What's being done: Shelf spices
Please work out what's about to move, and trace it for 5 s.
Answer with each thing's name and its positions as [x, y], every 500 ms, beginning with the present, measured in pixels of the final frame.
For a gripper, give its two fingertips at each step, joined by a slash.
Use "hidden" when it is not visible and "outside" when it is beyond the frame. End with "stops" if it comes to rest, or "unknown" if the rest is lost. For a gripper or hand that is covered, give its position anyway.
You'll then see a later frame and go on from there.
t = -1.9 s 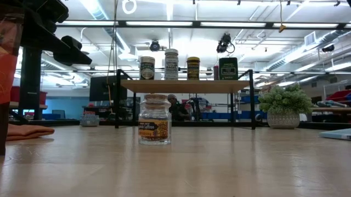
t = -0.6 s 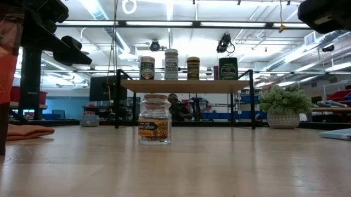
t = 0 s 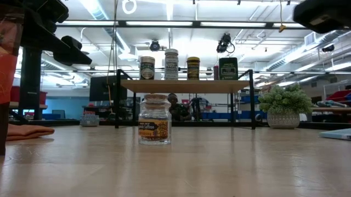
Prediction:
green oregano bottle: hidden [318, 25] [260, 37] [202, 49] [202, 51] [199, 57] [198, 65] [198, 73] stops
robot's right gripper: outside [340, 11]/[295, 33] [227, 14]/[218, 20] [202, 46]/[200, 48] [201, 52]/[199, 54] [199, 57]/[197, 59] [197, 56]/[196, 59] [197, 56]/[196, 59] [196, 56]/[196, 58] [196, 56]/[195, 58] [197, 69]/[194, 69]

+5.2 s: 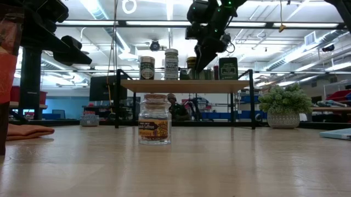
green oregano bottle: [197, 75] [196, 75] [195, 75] [194, 75] [195, 75] [196, 75] [198, 74] [200, 74] [201, 64] [207, 45] [224, 51]
robot's right gripper: [197, 73]/[194, 73] [195, 73]/[193, 73] [192, 70]/[190, 70] [191, 70]/[191, 70] [191, 69]/[191, 70] [189, 68]/[190, 69] [189, 70]/[190, 73] [193, 79]/[194, 80] [194, 77]/[194, 78] [199, 40]/[199, 45] [208, 44]/[211, 50]

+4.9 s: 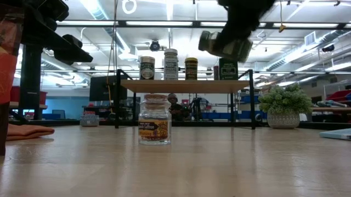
green oregano bottle: [225, 46] [213, 75] [182, 103] [187, 89] [189, 95] [191, 101] [193, 106] [193, 106] [193, 106] [193, 106] [197, 107]
robot's right gripper: [215, 47]/[216, 52] [202, 76]/[206, 81] [169, 92]/[177, 96] [180, 83]/[188, 86] [181, 91]/[189, 93] [182, 89]/[189, 91] [182, 91]/[193, 94] [200, 49]/[215, 56] [208, 32]/[215, 65] [180, 73]/[195, 93] [194, 107]/[213, 112]

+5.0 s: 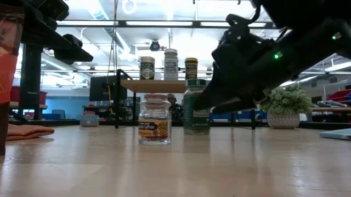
green oregano bottle: [197, 107] [197, 107] [197, 107] [197, 107] [197, 107] [198, 107] [197, 101] [194, 85] [191, 59] [196, 60] [197, 63]
robot's right gripper: [194, 107]/[213, 112] [199, 101]/[217, 113] [201, 98]/[218, 112] [205, 90]/[225, 102] [191, 98]/[213, 103] [186, 102]/[206, 107] [189, 102]/[202, 105] [180, 69]/[192, 74] [181, 46]/[193, 48] [190, 58]/[201, 60] [189, 61]/[202, 63]

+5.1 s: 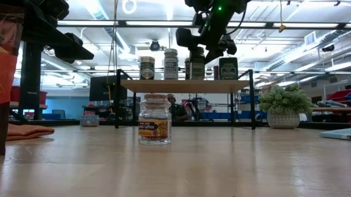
robot's right gripper: [190, 62]/[202, 64] [188, 62]/[200, 65] [186, 61]/[199, 64] [185, 60]/[200, 63] [180, 55]/[198, 58] [183, 42]/[200, 44] [189, 51]/[205, 55] [188, 68]/[202, 69] [190, 68]/[203, 69] [188, 68]/[201, 69] [191, 59]/[203, 62]

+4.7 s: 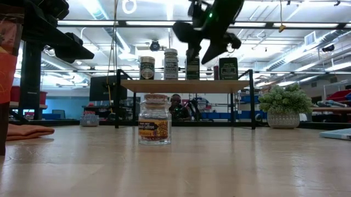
glass saffron jar with cork lid: [155, 120] [155, 120] [155, 120] [155, 120] [155, 120] [155, 120] [151, 120] [130, 120] [122, 120] stops
robot's left gripper: [93, 55]/[72, 42] [93, 55]/[72, 42] [93, 55]/[72, 42] [93, 55]/[72, 42] [93, 55]/[72, 42] [93, 55]/[72, 42] [93, 55]/[72, 42] [94, 53]/[73, 39] [95, 50]/[74, 35] stops
robot's right gripper: [188, 63]/[201, 64] [194, 53]/[207, 60] [216, 29]/[226, 45] [238, 21]/[243, 42] [227, 60]/[228, 77] [213, 117]/[217, 122] [172, 101]/[180, 109] [152, 99]/[166, 112] [154, 61]/[169, 75] [164, 95]/[184, 108] [72, 133]/[99, 144]

